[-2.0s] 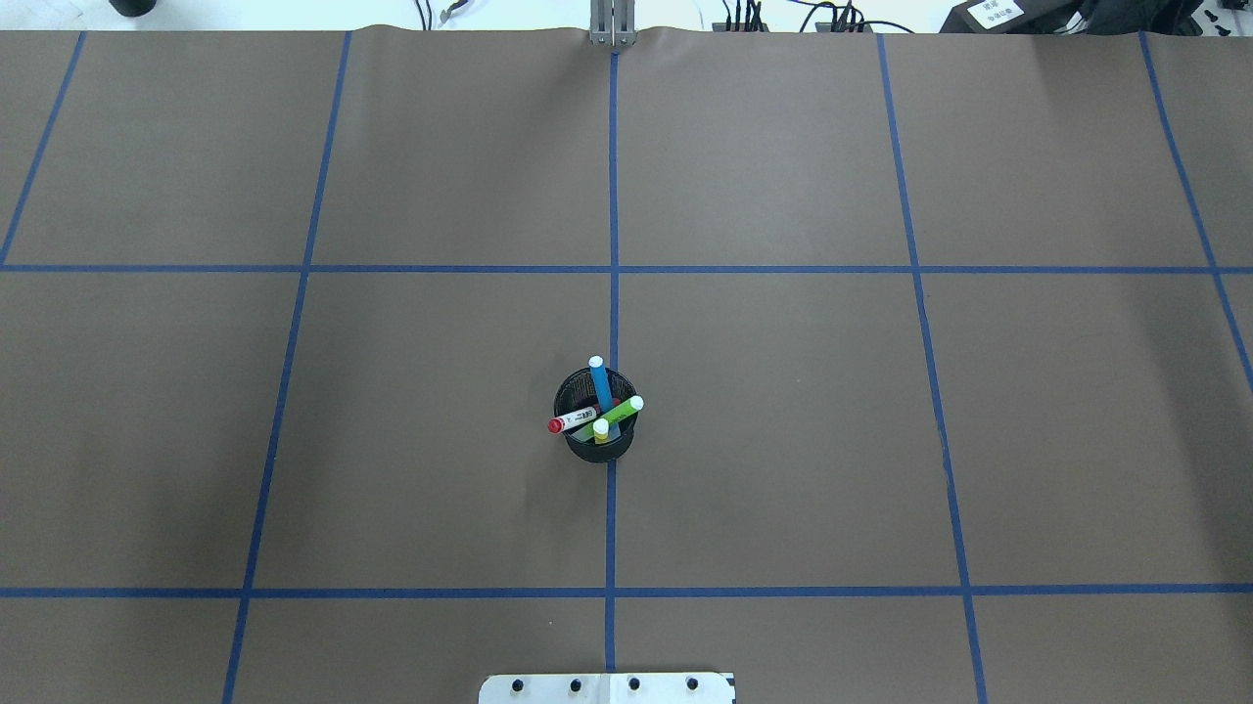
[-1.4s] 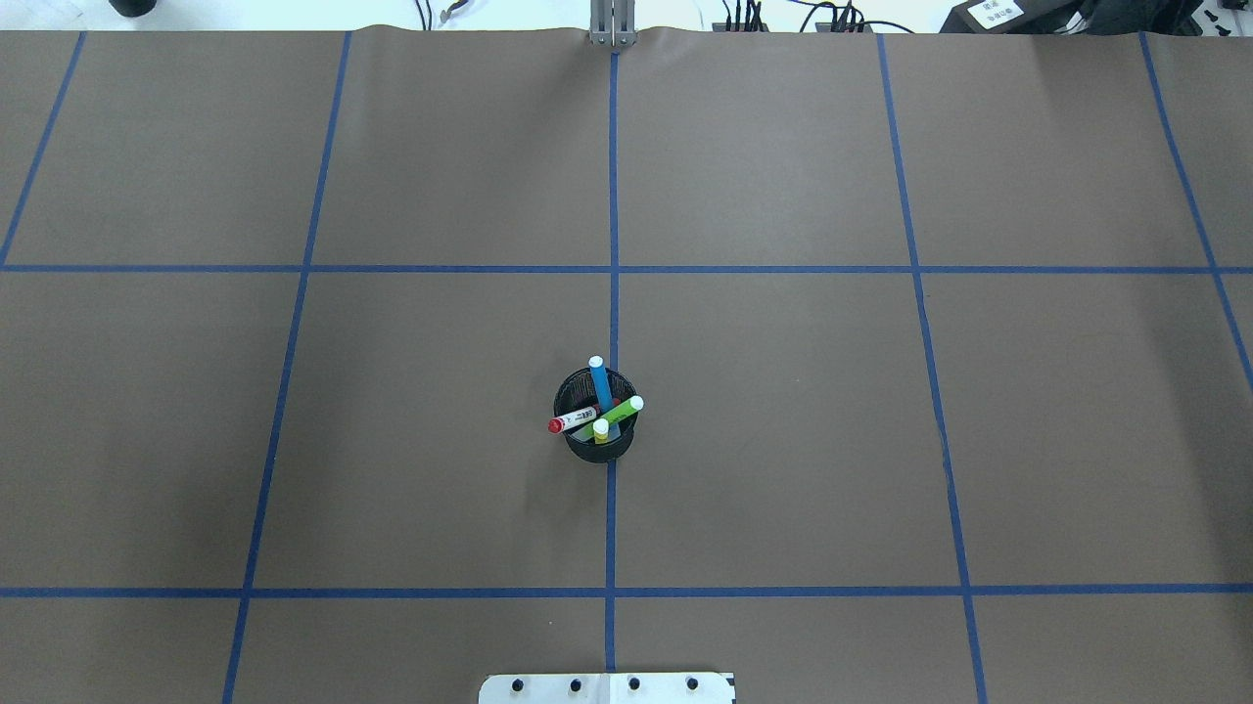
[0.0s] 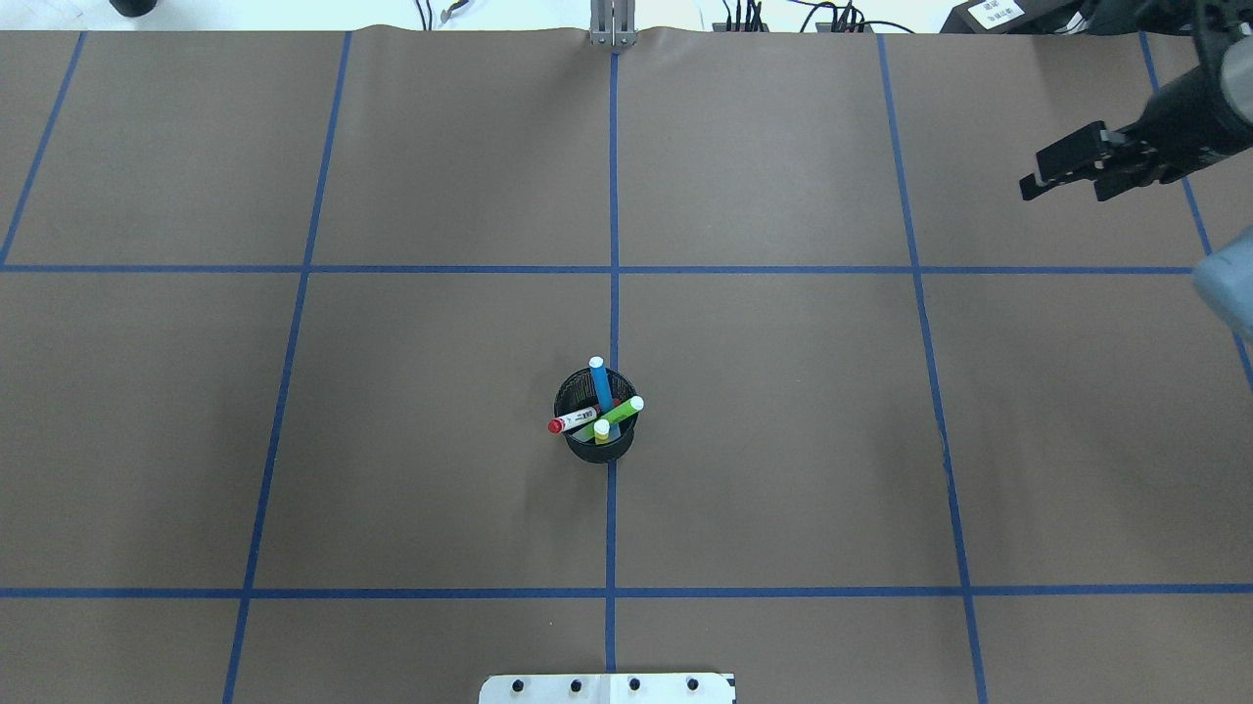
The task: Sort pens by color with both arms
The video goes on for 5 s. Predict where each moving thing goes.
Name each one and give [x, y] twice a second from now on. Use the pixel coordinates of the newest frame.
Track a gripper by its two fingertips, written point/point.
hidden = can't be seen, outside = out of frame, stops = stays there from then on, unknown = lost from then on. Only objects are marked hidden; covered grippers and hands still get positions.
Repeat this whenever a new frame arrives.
robot's right gripper: [1016, 191]/[1087, 192] [802, 212]/[889, 218] [612, 256]/[700, 266] [536, 310]/[613, 314] [561, 339]/[614, 336] [573, 359]/[613, 355] [581, 364]/[611, 361] [590, 366]/[610, 364] [588, 354]/[603, 353] [596, 284]/[612, 282] [623, 196]/[640, 194]

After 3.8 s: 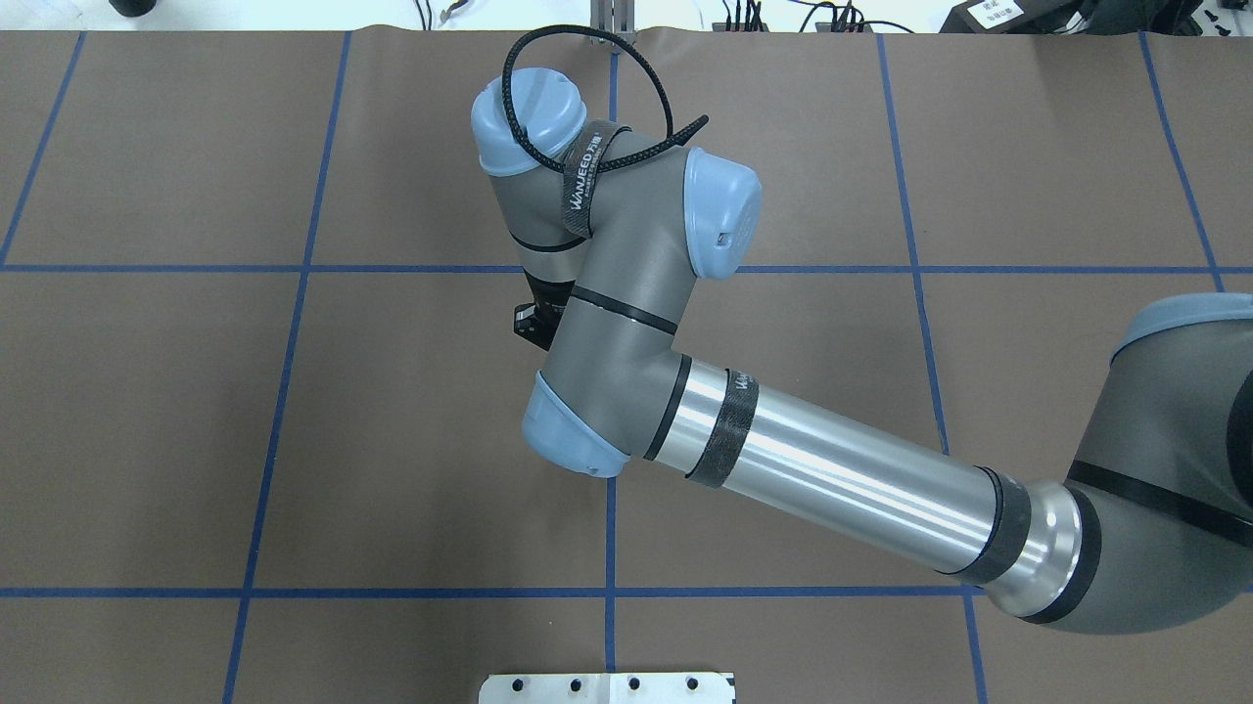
robot's left gripper: outside outside outside outside outside outside outside outside outside/[30, 185] [129, 205]/[204, 196] [350, 283]/[432, 266]
robot's right gripper: [588, 363]/[603, 361] [591, 318]/[607, 316] [612, 227]/[629, 225] [636, 173]/[652, 171] [635, 150]/[649, 151] [664, 142]/[677, 143] [646, 142]/[693, 147] [614, 149]/[684, 158] [631, 183]/[704, 196] [664, 195]/[743, 207] [751, 230]/[836, 230]

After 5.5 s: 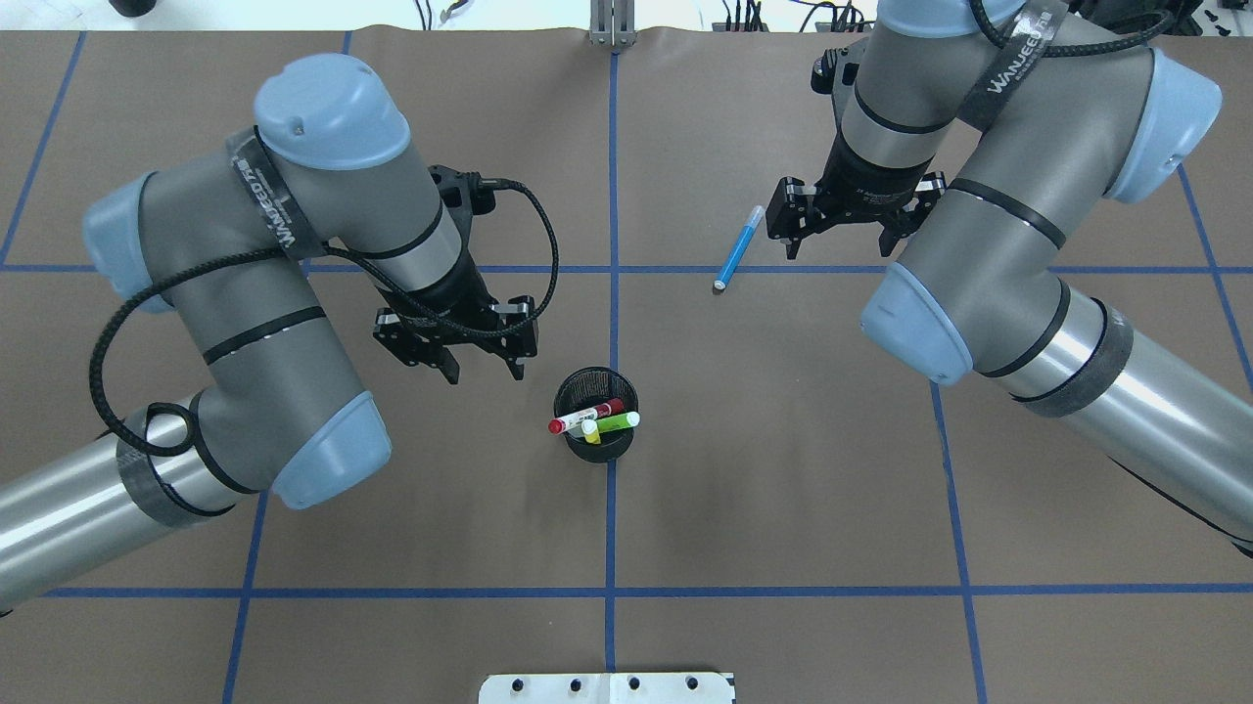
red and white marker: [585, 415] [585, 415] [585, 415] [585, 415] [585, 415] [584, 413] [582, 411] [584, 403] [590, 387] [595, 372] [605, 294]
green pen: [607, 424] [607, 424] [607, 424] [607, 424] [607, 424] [605, 419] [602, 412] [601, 405] [602, 397] stops
yellow pen: [591, 432] [591, 432] [591, 432] [591, 432] [591, 432] [591, 428] [590, 423] [595, 416] [607, 406] [618, 397] [615, 393]
robot's left gripper: [452, 374]/[522, 369] [511, 398]/[557, 397] [530, 410]/[572, 409] [537, 419]/[575, 420] [543, 424]/[575, 425] [546, 424]/[577, 424] [554, 425]/[572, 425] [562, 424]/[578, 424] [570, 421]/[587, 422] [567, 390]/[585, 390] [570, 314]/[587, 314]

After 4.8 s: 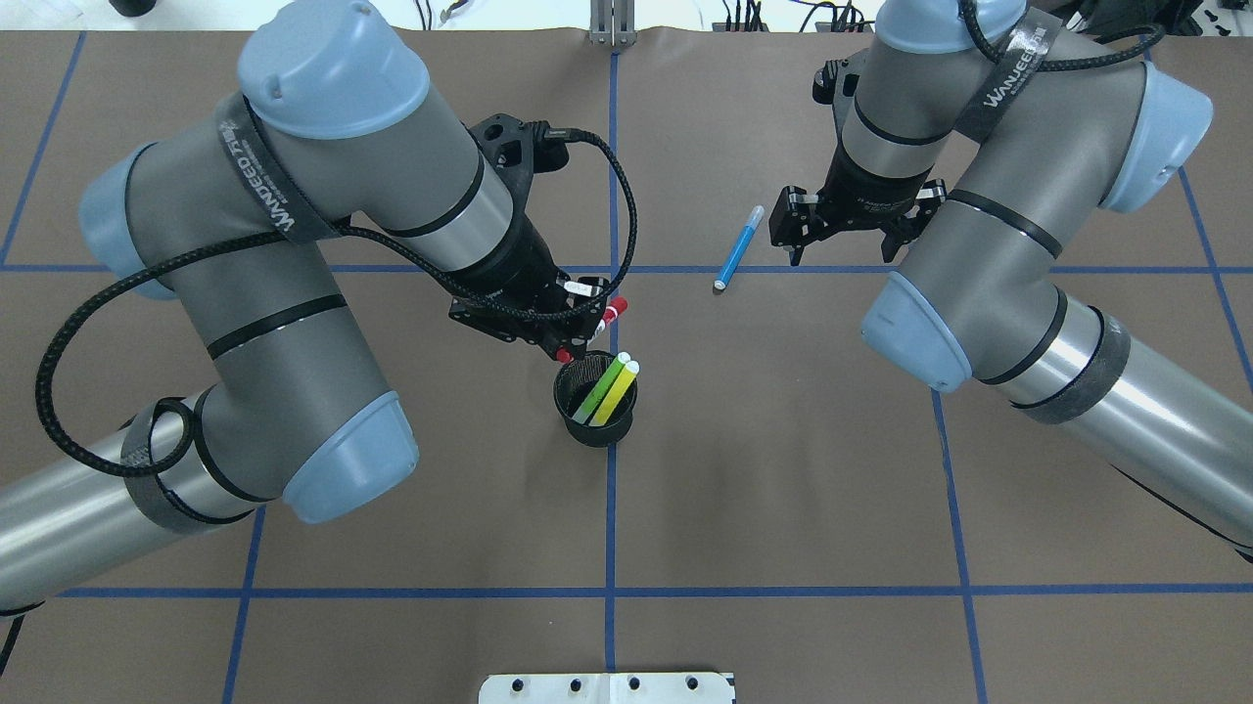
red and white marker: [591, 330] [625, 243] [659, 174] [683, 184] [686, 216] [679, 215] [679, 215] [679, 215] hidden hidden hidden
robot's left gripper: [564, 348]/[581, 348] [591, 260]/[606, 260] [641, 196]/[654, 196] [661, 184]/[675, 184] [649, 188]/[691, 189] [604, 196]/[670, 196] [529, 194]/[597, 191] [399, 199]/[469, 205] [344, 210]/[410, 227] stops
robot's right gripper: [796, 259]/[880, 256] [795, 259]/[879, 255] [795, 258]/[879, 255] [794, 259]/[879, 255] [794, 257]/[878, 253] [784, 251]/[868, 248] [763, 249]/[847, 252] [709, 267]/[792, 280] [648, 291]/[726, 301] [618, 305]/[679, 304] [606, 330]/[652, 324]

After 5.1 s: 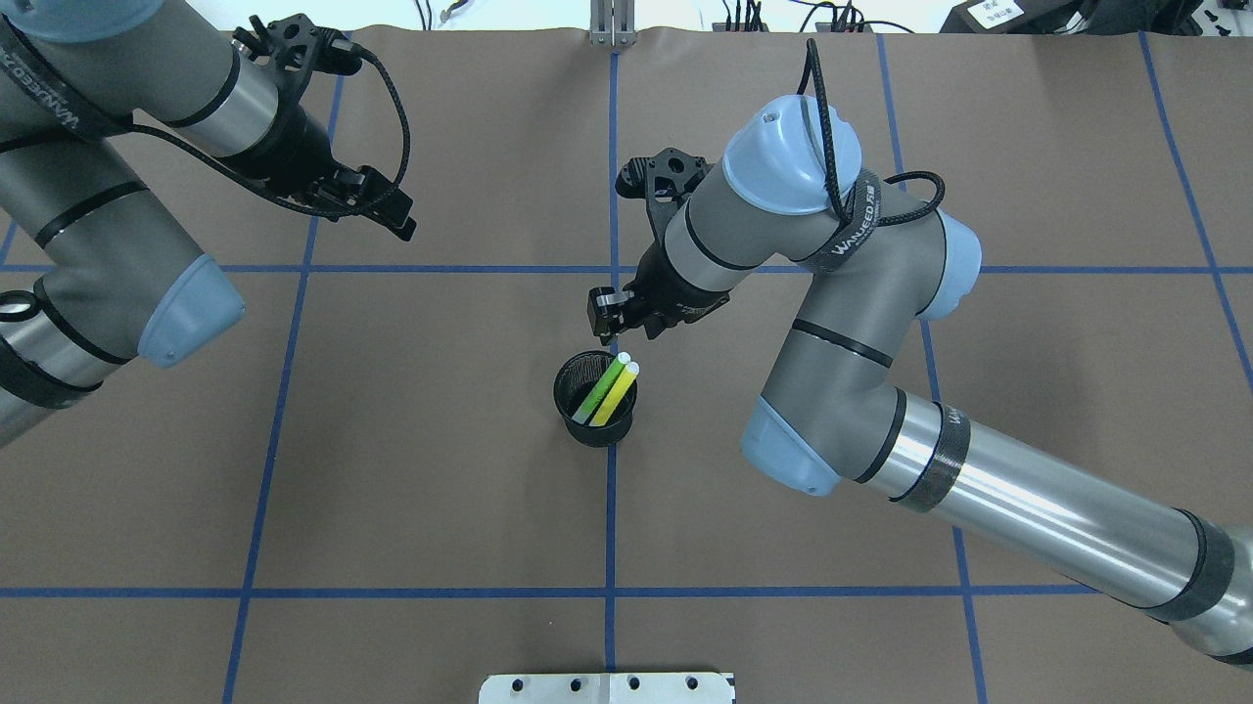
green pen: [601, 387] [601, 387] [601, 387] [601, 387] [600, 387] [599, 384] [598, 369] [599, 334] [616, 261] [642, 196] hidden
robot's right gripper: [604, 335]/[647, 329] [596, 350]/[633, 342] [595, 355]/[627, 348] [603, 363]/[629, 358] [606, 363]/[625, 359] [608, 360]/[622, 357] [608, 340]/[622, 337] [609, 298]/[624, 296] [629, 222]/[646, 224] [653, 168]/[669, 172] [628, 123]/[643, 128]

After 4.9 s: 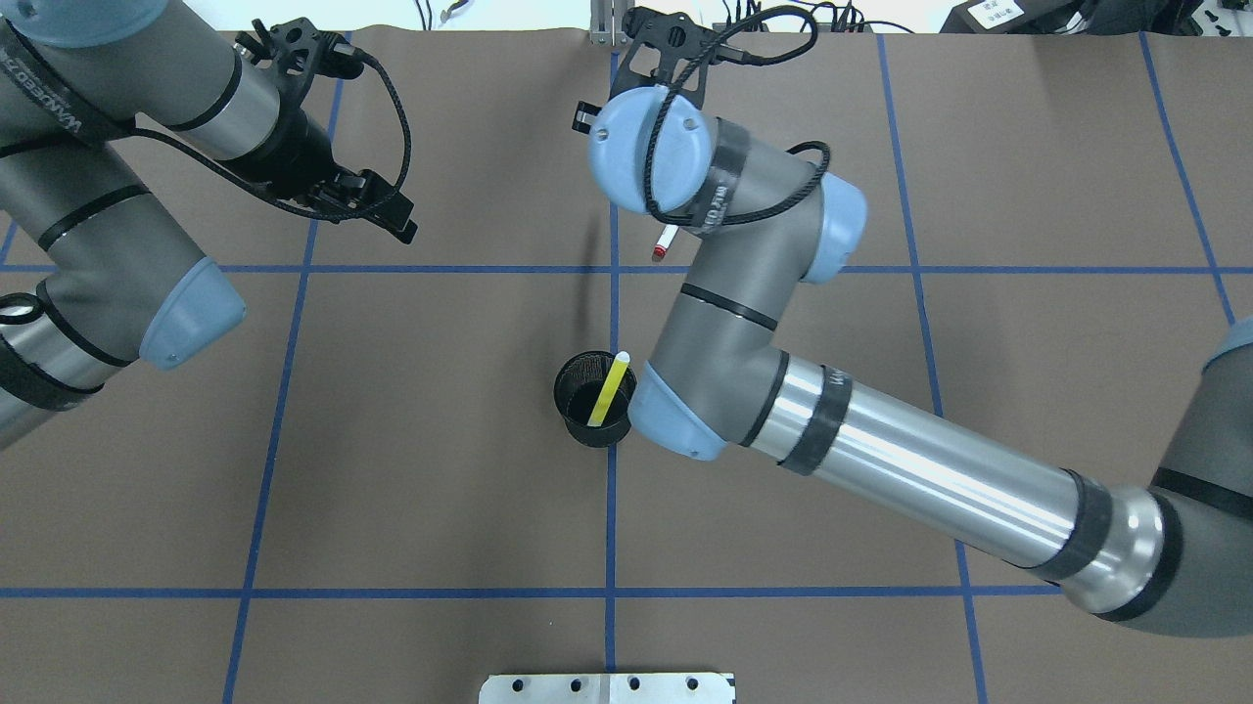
robot's left gripper: [343, 216]/[409, 236] [334, 218]/[395, 243] [331, 220]/[390, 244] [332, 222]/[391, 245] [345, 220]/[411, 233] [408, 230]/[484, 220] [499, 265]/[588, 255] [552, 303]/[639, 300] [592, 325]/[671, 326] [597, 344]/[656, 346] [600, 353]/[647, 355]
robot's right gripper: [633, 129]/[648, 134] [620, 119]/[633, 124] [603, 151]/[618, 156] [576, 143]/[639, 165] [588, 103]/[657, 127] [668, 88]/[742, 106] [775, 94]/[847, 107] [821, 101]/[891, 112] stops

